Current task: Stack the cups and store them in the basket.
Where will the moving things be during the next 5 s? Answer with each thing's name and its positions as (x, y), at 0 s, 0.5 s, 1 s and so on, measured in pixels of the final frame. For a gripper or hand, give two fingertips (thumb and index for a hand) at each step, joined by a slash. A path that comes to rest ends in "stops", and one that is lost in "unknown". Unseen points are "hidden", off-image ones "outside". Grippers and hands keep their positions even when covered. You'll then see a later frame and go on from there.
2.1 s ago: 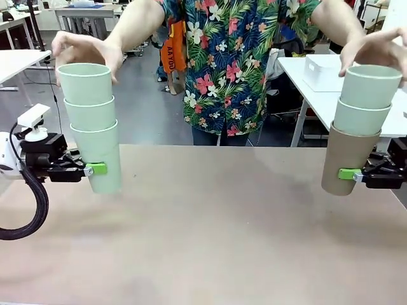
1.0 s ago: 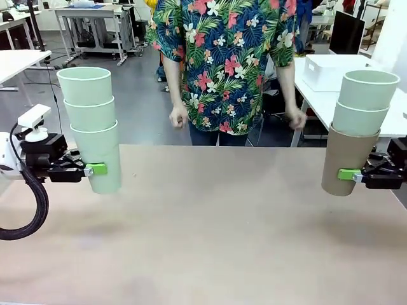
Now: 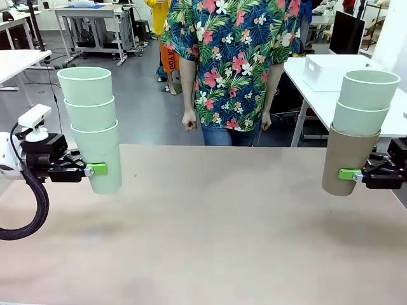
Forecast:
hand on the left: (195, 127)/(190, 129) (195, 126)/(190, 128) (191, 125)/(186, 127) (187, 125)/(182, 126) (186, 126)/(181, 127) (199, 129)/(195, 132) (223, 126)/(219, 129) (253, 118)/(249, 120) (272, 116)/(268, 118) (320, 86)/(317, 91) (361, 57)/(370, 62)
hand on the right: (262, 128)/(265, 130) (264, 128)/(268, 129) (264, 130)/(268, 131) (259, 130)/(263, 132) (251, 130)/(255, 131) outside outside outside outside outside (307, 62)/(303, 69)

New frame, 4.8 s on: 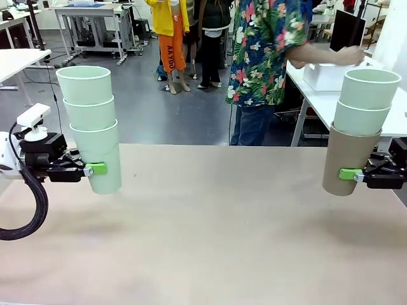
white plastic basket: (343, 73) (342, 72) (336, 71) (324, 61) (316, 59) (311, 61) (283, 73) (244, 88) (226, 100) (220, 124) (220, 156)
hand on the left: (362, 56)/(361, 64) (359, 59)/(383, 60) (365, 67)/(378, 68) (340, 59)/(341, 63) (321, 56)/(317, 61) (307, 57)/(301, 62) (258, 63)/(255, 70) (197, 71)/(197, 81) (174, 80)/(171, 88) (161, 99)/(160, 107) (147, 127)/(152, 135)
hand on the right: (303, 64)/(298, 67) (312, 59)/(312, 71) (311, 54)/(309, 60) (313, 40)/(310, 47) (314, 37)/(310, 43) (324, 40)/(319, 47) (310, 50)/(305, 58) (285, 63)/(281, 72) (275, 76)/(272, 86) (278, 99)/(276, 111) (291, 129)/(286, 139)

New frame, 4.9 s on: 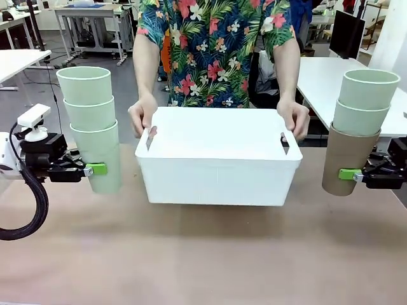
pale green cup: (365, 105) (365, 105) (365, 105) (365, 105) (365, 105) (359, 102) (326, 87) (293, 73) (248, 93) (213, 128) (199, 146)
pale green cup: (356, 133) (356, 133) (356, 133) (356, 133) (356, 133) (351, 130) (325, 116) (300, 102) (263, 115) (233, 142) (220, 156)
brown cup: (347, 159) (347, 159) (347, 159) (347, 159) (347, 159) (343, 157) (325, 144) (306, 130) (279, 138) (254, 157) (243, 168)
white plastic basket: (219, 156) (225, 158) (223, 157) (221, 161) (222, 166) stops
hand on the left: (147, 126)/(151, 135) (149, 130)/(154, 137) (147, 129)/(152, 136) (148, 133)/(153, 139) (153, 130)/(156, 137) (163, 112)/(157, 127) (164, 115)/(157, 129) (165, 117)/(158, 131) (164, 119)/(157, 133) stops
hand on the right: (291, 129)/(285, 139) (294, 128)/(289, 138) (293, 127)/(287, 136) (293, 133)/(286, 142) (295, 148)/(287, 156) (296, 164)/(284, 170) (296, 167)/(285, 172) (297, 169)/(286, 173) (297, 170)/(286, 177) stops
robot's right gripper: (329, 158)/(338, 174) (329, 158)/(338, 174) (329, 158)/(338, 174) (329, 158)/(338, 174) (329, 158)/(338, 174) (329, 158)/(338, 174) (331, 146)/(340, 162) (310, 122)/(314, 139) (269, 139)/(267, 157) (254, 160)/(252, 178) (241, 173)/(237, 192)

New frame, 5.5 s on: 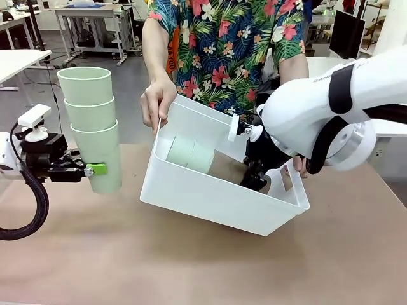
pale green cup: (191, 157) (195, 162) (198, 167) (200, 172) (202, 177) (204, 179) (207, 175) (209, 174) (211, 175) (206, 178) (192, 185)
pale green cup: (212, 164) (215, 169) (217, 175) (218, 179) (220, 184) (222, 184) (225, 178) (228, 175) (230, 175) (225, 176) (211, 180)
brown cup: (238, 174) (240, 179) (242, 184) (243, 188) (243, 191) (245, 190) (249, 182) (251, 178) (254, 175) (249, 173) (235, 175)
white plastic basket: (221, 166) (219, 167) (216, 168) (216, 167) (217, 165) (220, 162) (223, 157) (226, 155) (230, 155) (234, 154) (234, 155)
hand on the left: (163, 118)/(156, 133) (161, 120)/(154, 135) (160, 123)/(153, 138) (159, 124)/(152, 138) (159, 122)/(152, 137) (156, 121)/(151, 134) (151, 122)/(150, 131) (150, 125)/(153, 131) (151, 132)/(156, 137) (152, 142)/(159, 147) (152, 148)/(160, 152)
hand on the right: (297, 168)/(286, 173) (295, 170)/(284, 174) (292, 172)/(281, 175) (292, 171)/(281, 173) (293, 167)/(282, 170) (296, 159)/(286, 163) (301, 143)/(293, 149) (304, 133)/(296, 141) (304, 126)/(298, 134) (303, 114)/(299, 123) (303, 109)/(298, 118)
robot's right gripper: (238, 176)/(234, 195) (235, 180)/(231, 199) (234, 177)/(229, 198) (243, 149)/(238, 171) (319, 90)/(323, 106) (403, 71)/outside (406, 78)/outside stops

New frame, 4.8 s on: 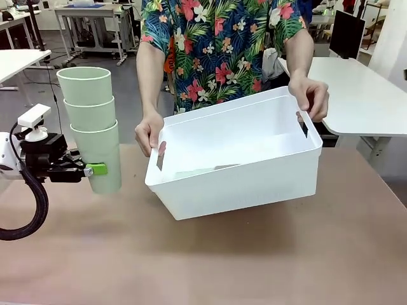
pale green cup: (88, 103) (87, 102) (99, 56) (125, 19) (195, 35) (241, 70) (248, 97) (254, 117) (256, 125) (249, 143) (246, 158)
pale green cup: (93, 130) (92, 129) (99, 86) (117, 52) (175, 62) (216, 90) (224, 112) (231, 128) (234, 135) (228, 151) (225, 162)
pale green cup: (98, 157) (97, 156) (98, 120) (109, 89) (154, 91) (190, 110) (201, 127) (209, 139) (212, 145) (206, 159) (202, 167)
pale green cup: (198, 182) (183, 189) (180, 189) (178, 189) (180, 190) (182, 190) (183, 189) (183, 188) (185, 187) (190, 188) (191, 189)
pale green cup: (217, 178) (202, 184) (199, 184) (198, 185) (200, 186) (202, 186) (202, 185) (203, 184) (205, 183) (210, 184) (211, 185)
brown cup: (240, 173) (226, 179) (224, 180) (222, 181) (224, 182) (226, 182) (227, 182) (227, 180) (229, 179) (234, 180) (235, 180)
white plastic basket: (237, 154) (231, 156) (228, 156) (226, 157) (229, 158) (231, 159) (231, 158) (231, 157) (233, 156) (237, 157) (238, 159)
hand on the left: (154, 146)/(161, 151) (150, 151)/(158, 154) (147, 151)/(155, 155) (145, 152)/(153, 156) (147, 152)/(155, 157) (148, 152)/(157, 157) (149, 152)/(157, 156) (150, 151)/(158, 155) (152, 150)/(160, 154) (157, 151)/(164, 156) (158, 152)/(165, 155)
hand on the right: (305, 109)/(300, 118) (300, 109)/(296, 118) (297, 110)/(294, 120) (296, 112)/(293, 122) (298, 113)/(295, 122) (300, 114)/(296, 122) (300, 114)/(296, 122) (300, 113)/(296, 121) (301, 111)/(297, 120) (304, 114)/(300, 123) (305, 118)/(301, 127)
robot's left gripper: (108, 168)/(119, 152) (107, 167)/(118, 151) (88, 130)/(99, 116) (121, 102)/(125, 89) (167, 108)/(164, 91) (200, 132)/(197, 113) (210, 145)/(206, 127) (216, 158)/(212, 140) (218, 163)/(212, 146) (220, 166)/(214, 147) (219, 161)/(212, 141)

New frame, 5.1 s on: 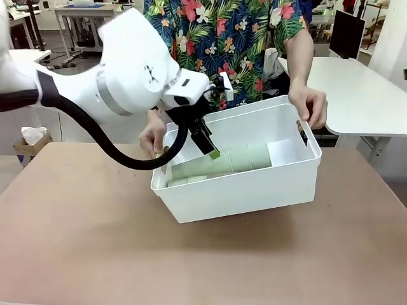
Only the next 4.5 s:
pale green cup: (247, 159) (249, 158) (242, 150) (234, 143) (233, 140) (233, 134) (230, 113) (223, 100) (229, 88) (251, 79)
pale green cup: (225, 163) (226, 163) (219, 153) (213, 143) (211, 140) (212, 133) (212, 113) (209, 99) (216, 88) (241, 80)
pale green cup: (202, 168) (203, 168) (194, 155) (184, 142) (183, 140) (184, 133) (189, 112) (190, 98) (200, 89) (227, 82)
pale green cup: (191, 189) (193, 187) (185, 175) (178, 163) (177, 161) (178, 152) (183, 128) (185, 112) (200, 103) (233, 94)
pale green cup: (211, 185) (212, 184) (206, 174) (200, 163) (199, 161) (199, 153) (201, 128) (200, 113) (213, 102) (244, 92)
brown cup: (235, 180) (236, 180) (231, 172) (227, 164) (226, 162) (226, 154) (224, 129) (219, 114) (230, 101) (258, 89)
white plastic basket: (238, 159) (240, 158) (231, 150) (222, 143) (221, 141) (220, 133) (219, 110) (215, 99) (229, 91) (254, 81)
hand on the left: (158, 152)/(165, 155) (160, 150)/(167, 154) (152, 129)/(157, 136) (143, 108)/(148, 117) (142, 105)/(146, 114) (143, 97)/(148, 106) (152, 78)/(155, 87) (158, 72)/(161, 80) (173, 69)/(173, 77) (214, 65)/(216, 75)
hand on the right: (305, 118)/(301, 127) (307, 118)/(302, 126) (304, 116)/(298, 125) (301, 114)/(293, 124) (300, 112)/(293, 122) (297, 104)/(290, 114) (286, 82)/(281, 93) (272, 75)/(267, 85) (275, 66)/(272, 77) (289, 52)/(285, 63)
robot's left gripper: (218, 158)/(211, 138) (203, 132)/(203, 113) (90, 102)/(108, 85) (35, 118)/(61, 98) stops

